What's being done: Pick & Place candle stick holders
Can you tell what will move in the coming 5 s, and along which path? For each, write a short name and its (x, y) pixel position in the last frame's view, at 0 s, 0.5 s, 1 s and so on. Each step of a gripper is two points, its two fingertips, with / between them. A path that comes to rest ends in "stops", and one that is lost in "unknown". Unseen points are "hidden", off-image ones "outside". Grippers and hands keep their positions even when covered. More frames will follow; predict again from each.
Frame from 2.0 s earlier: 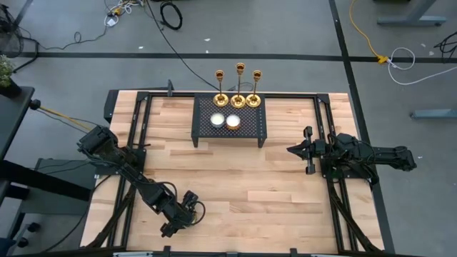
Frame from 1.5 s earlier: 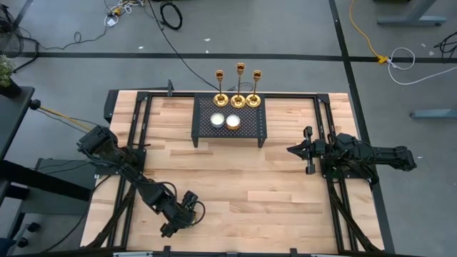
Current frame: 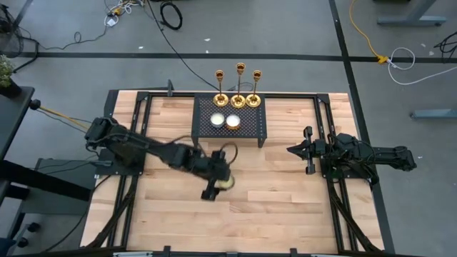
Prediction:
yellow candle in round tin: (226, 182) hidden hidden hidden hidden (203, 120) stops
robot's left gripper: (230, 175)/(226, 191) (229, 152)/(228, 167) (208, 140)/(210, 154) (199, 128)/(201, 143) (199, 113)/(202, 127) (201, 114)/(204, 128) (202, 114)/(206, 127) (202, 114)/(206, 127) (201, 114)/(205, 128) (203, 116)/(206, 129) (206, 115)/(209, 128)

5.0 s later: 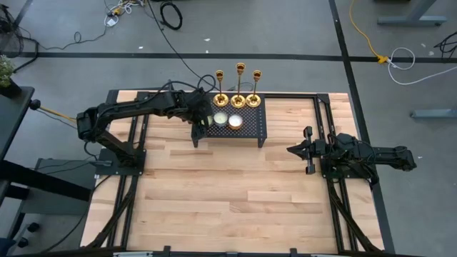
robot's left gripper: (206, 115)/(209, 128) (204, 112)/(207, 125) (204, 114)/(207, 127) (205, 114)/(209, 127) (204, 112)/(208, 128) (203, 108)/(207, 124) (210, 111)/(213, 128) (218, 111)/(219, 131) (220, 111)/(222, 130) (222, 106)/(223, 126) (223, 110)/(225, 128)

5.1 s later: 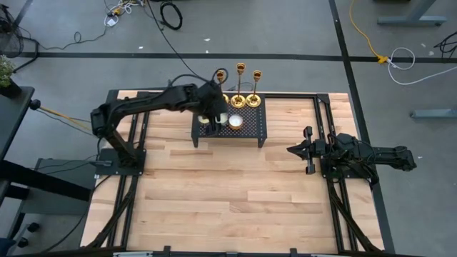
white candle in silver tin: (221, 119) (221, 119) (221, 119) (221, 119) (222, 116) (222, 110) (217, 108) (212, 104) (209, 100) (206, 99) (204, 97)
robot's left gripper: (223, 110)/(225, 128) (223, 112)/(224, 129) (222, 114)/(223, 129) (222, 115)/(223, 128) (221, 112)/(223, 126) (224, 103)/(225, 117) (217, 104)/(219, 118) (211, 99)/(214, 113) (205, 93)/(209, 106) (200, 92)/(205, 104) (199, 93)/(205, 104)

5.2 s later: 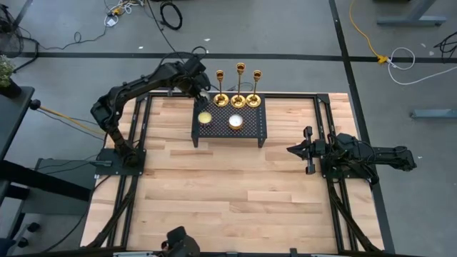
robot's left gripper: (201, 93)/(207, 104) (203, 94)/(209, 105) (203, 94)/(209, 105) (203, 95)/(208, 107) (203, 96)/(207, 108) (203, 95)/(208, 109) (200, 90)/(206, 105) (198, 88)/(204, 103) (206, 99)/(209, 115) (211, 113)/(211, 131) (209, 111)/(210, 129)

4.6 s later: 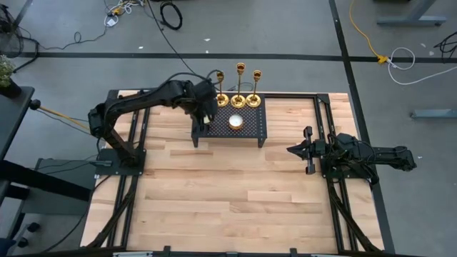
robot's left gripper: (209, 112)/(209, 130) (210, 111)/(210, 128) (207, 110)/(209, 127) (206, 112)/(207, 128) (206, 111)/(207, 127) (205, 111)/(207, 124) (203, 108)/(205, 122) (204, 108)/(206, 122) (204, 107)/(206, 123) (203, 106)/(206, 122) (202, 103)/(205, 119)

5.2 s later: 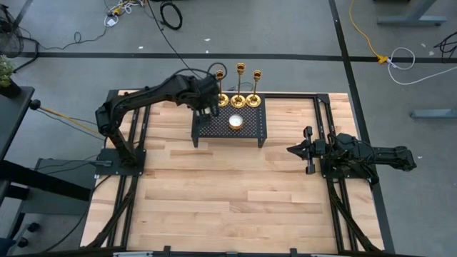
robot's left gripper: (204, 100)/(207, 117) (218, 105)/(220, 122) (232, 104)/(236, 121) (237, 108)/(241, 125) (241, 111)/(243, 128) (239, 107)/(243, 125) (240, 108)/(243, 126) (238, 112)/(240, 129) (237, 115)/(239, 132) stops

